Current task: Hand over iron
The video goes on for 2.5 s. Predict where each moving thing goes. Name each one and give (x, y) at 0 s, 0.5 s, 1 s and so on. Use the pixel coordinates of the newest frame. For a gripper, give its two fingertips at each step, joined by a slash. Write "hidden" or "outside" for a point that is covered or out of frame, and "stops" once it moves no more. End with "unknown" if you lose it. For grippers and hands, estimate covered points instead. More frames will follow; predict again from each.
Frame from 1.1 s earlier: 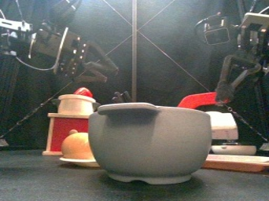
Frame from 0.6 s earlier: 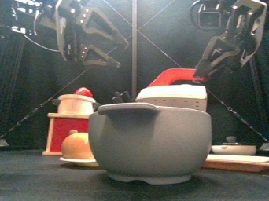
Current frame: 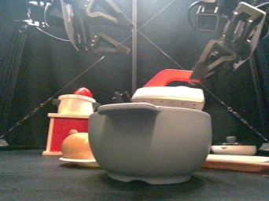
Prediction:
toy iron with red handle: (171, 92) (170, 90) (170, 87) stops
left gripper: (133, 28)/(129, 52) (144, 39)/(137, 59) (156, 50)/(146, 65) (165, 61)/(152, 71) (164, 67)/(154, 72) (162, 70)/(158, 70)
right gripper: (191, 81)/(196, 79) (192, 78)/(196, 76) (192, 74)/(196, 73) (192, 71)/(197, 71) stops

